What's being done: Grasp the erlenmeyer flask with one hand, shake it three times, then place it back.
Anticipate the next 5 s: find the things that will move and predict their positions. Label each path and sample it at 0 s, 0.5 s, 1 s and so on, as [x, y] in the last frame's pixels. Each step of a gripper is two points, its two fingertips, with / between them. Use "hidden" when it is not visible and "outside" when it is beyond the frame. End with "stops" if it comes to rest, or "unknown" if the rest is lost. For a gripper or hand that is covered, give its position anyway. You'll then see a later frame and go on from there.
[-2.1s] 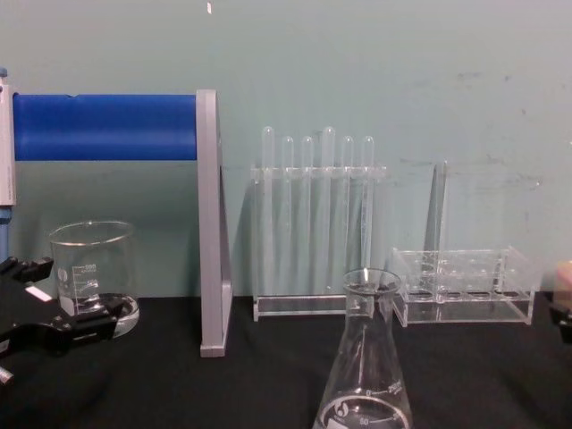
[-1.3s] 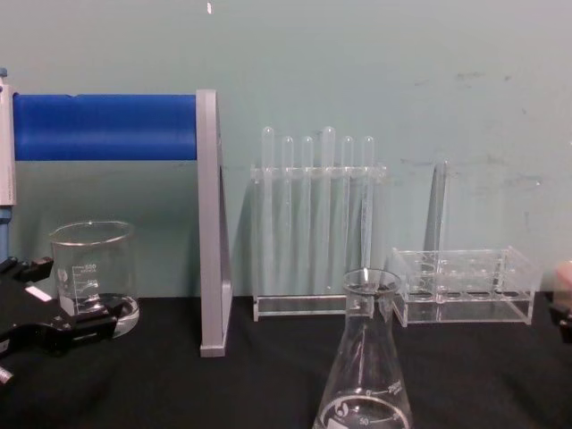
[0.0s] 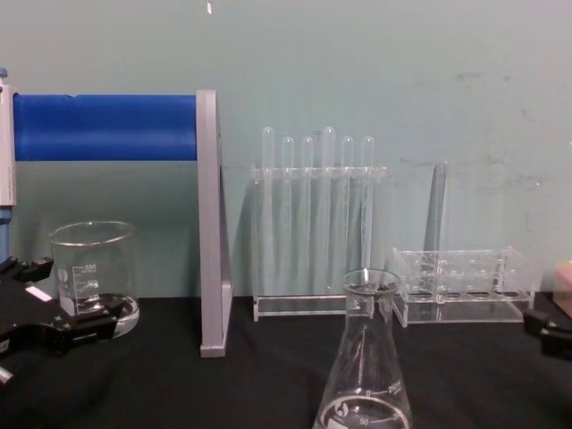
glass erlenmeyer flask: [366, 377] [366, 377] [366, 377] [366, 377] [366, 377] [366, 377] [366, 377] [366, 377] [369, 374] [385, 334] [401, 283]
right gripper: [527, 321]/[570, 286] [478, 343]/[541, 303] [420, 347]/[482, 306] [379, 342]/[438, 302] [348, 340]/[406, 301] [329, 330]/[385, 295] [327, 328]/[382, 294] [334, 322]/[377, 298] [342, 316]/[374, 299] [358, 271]/[389, 255] [375, 213]/[409, 199]

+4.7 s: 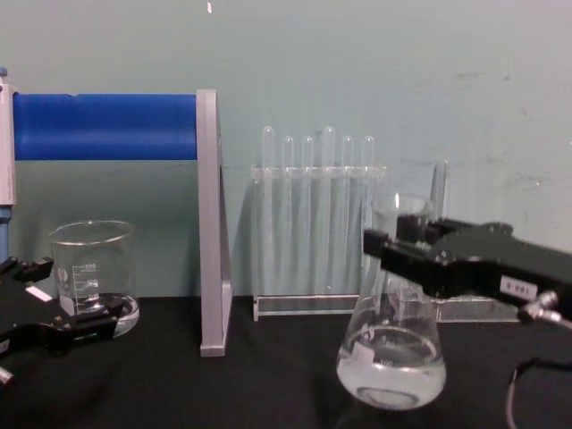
glass erlenmeyer flask: [394, 309] [406, 265] [406, 263] [336, 284] [266, 306] [237, 315] [338, 285] [472, 244] [510, 236] [456, 245] [340, 265]
right gripper: [367, 242]/[399, 227] [381, 194]/[415, 180] [382, 191]/[416, 177] [306, 210]/[343, 193] [230, 229]/[270, 209] [193, 239]/[236, 217] [301, 214]/[340, 195] [445, 179]/[480, 165] [486, 172]/[522, 160] [430, 179]/[467, 165] [309, 193]/[347, 177]

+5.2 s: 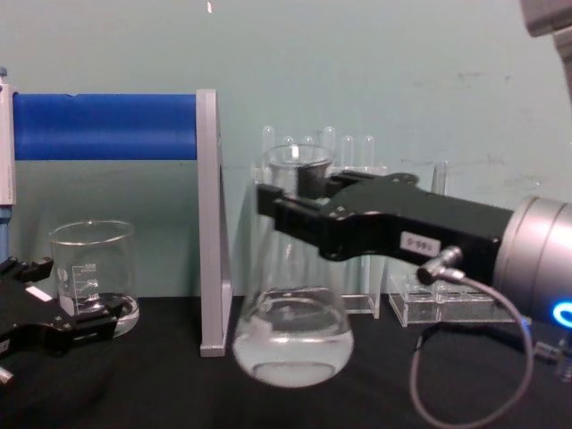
glass erlenmeyer flask: [294, 273] [297, 279] [350, 266] [468, 240] [504, 235] [445, 241] [357, 258] [300, 274] [304, 276] [415, 244] [506, 228]
right gripper: [261, 199]/[299, 181] [262, 207]/[299, 188] [318, 198]/[353, 181] [443, 175]/[477, 161] [480, 170]/[515, 157] [422, 174]/[457, 160] [329, 187]/[365, 171] [266, 200]/[304, 182] [267, 203]/[305, 183] [386, 176]/[422, 161] [483, 161]/[519, 149]

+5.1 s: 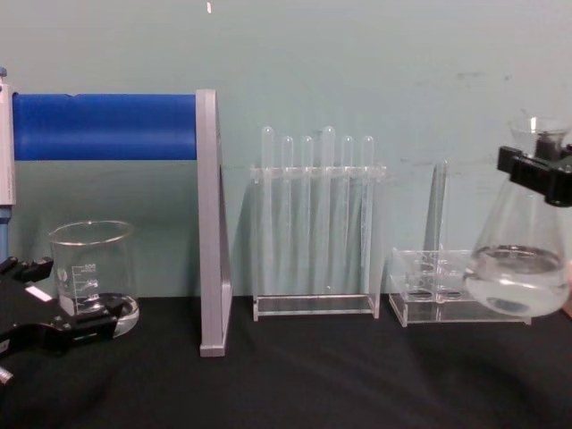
glass erlenmeyer flask: [524, 225] [483, 234] [442, 242] [394, 252] [385, 268] [377, 308] [371, 342] [365, 363] [361, 374] [360, 379] [360, 380]
right gripper: [501, 159]/[538, 147] [460, 166]/[496, 153] [418, 173]/[453, 160] [369, 181]/[403, 167] [359, 198]/[394, 183] [351, 240]/[384, 225] [346, 275]/[379, 261] [340, 299]/[372, 286] [336, 311]/[367, 298] [334, 317]/[366, 303] [330, 323]/[371, 302]

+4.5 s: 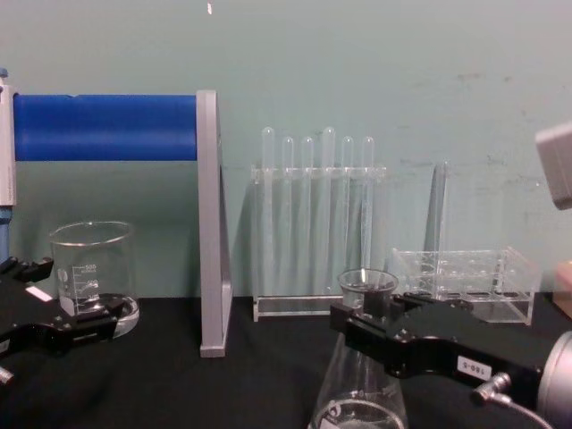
right gripper: [334, 317]/[366, 303] [330, 323]/[371, 302] [326, 329]/[376, 301] [322, 334]/[382, 300] [385, 310]/[445, 281] [449, 285]/[509, 261] [512, 261]/[570, 241] [506, 278]/[570, 214] [500, 305]/[568, 191] stops

